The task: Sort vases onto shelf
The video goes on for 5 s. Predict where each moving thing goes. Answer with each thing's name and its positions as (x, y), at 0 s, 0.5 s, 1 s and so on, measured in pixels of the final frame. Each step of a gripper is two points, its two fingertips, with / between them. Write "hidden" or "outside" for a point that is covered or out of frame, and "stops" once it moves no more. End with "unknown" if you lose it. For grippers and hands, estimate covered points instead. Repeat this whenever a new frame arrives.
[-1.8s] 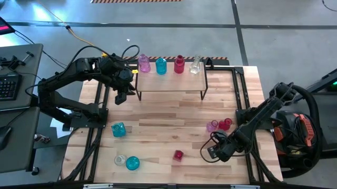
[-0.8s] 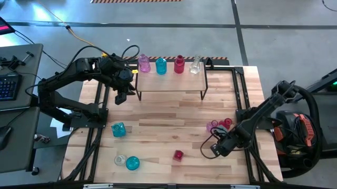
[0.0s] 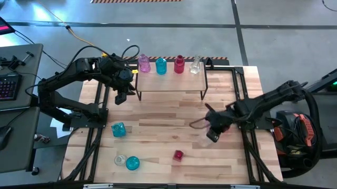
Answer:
clear glass vase: (207, 137) (203, 115) (199, 93) (196, 78) (195, 74) stops
robot's right gripper: (209, 135)/(209, 135) (207, 109)/(207, 109) (201, 84)/(201, 84) (200, 73)/(200, 73) (199, 73)/(199, 73) (200, 72)/(200, 71) (199, 72)/(200, 71) (199, 71)/(200, 71) stops

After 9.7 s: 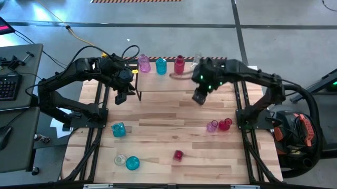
square red vase: (179, 155) (179, 155) (179, 155) (179, 155) (179, 155) (177, 152) (175, 147) (179, 121) (182, 89) (182, 80) (181, 77)
robot's right gripper: (195, 95)/(197, 91) (191, 119)/(194, 115) (181, 138)/(184, 134) (180, 153)/(182, 149) (180, 155)/(183, 152) (181, 151)/(182, 151) (177, 144)/(177, 144) (179, 119)/(179, 119) (185, 85)/(185, 85) (184, 77)/(184, 77) (184, 74)/(184, 74)

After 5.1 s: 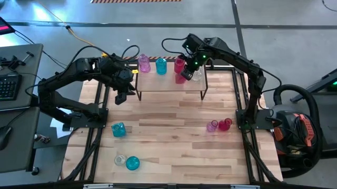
robot's right gripper: (184, 73)/(184, 73) (183, 72)/(183, 72) (182, 72)/(182, 72) (181, 70)/(182, 69) (180, 70)/(181, 69) (180, 69)/(181, 68) (181, 68)/(181, 67) (183, 65)/(184, 63) (189, 76)/(190, 73) (190, 84)/(193, 81) (197, 104)/(200, 101)

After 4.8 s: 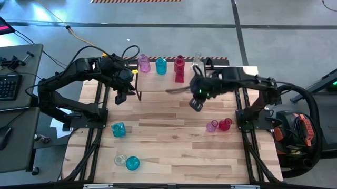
robot's left gripper: (135, 90)/(135, 93) (135, 90)/(135, 93) (135, 90)/(135, 93) (138, 89)/(138, 92) (140, 90)/(140, 92) (127, 81)/(129, 84) (119, 76)/(121, 79) (118, 73)/(120, 75) (119, 82)/(121, 83) stops
robot's right gripper: (194, 96)/(197, 93) (200, 115)/(203, 113) (206, 128)/(209, 127) (204, 127)/(207, 126) (203, 118)/(204, 116) (215, 99)/(215, 98) (223, 94)/(224, 94) stops

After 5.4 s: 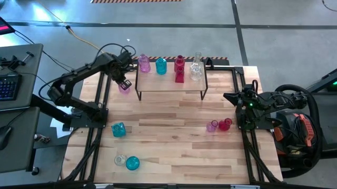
pink teardrop vase: (124, 86) (124, 89) (121, 89) (122, 83) (125, 79) (130, 75) (139, 73) (143, 72) stops
robot's left gripper: (121, 81)/(121, 81) (118, 82)/(118, 82) (114, 83)/(114, 83) (112, 76)/(112, 76) (113, 70)/(113, 70) (119, 68)/(119, 68) (130, 66)/(130, 66) (137, 67)/(137, 67) (140, 67)/(140, 67) stops

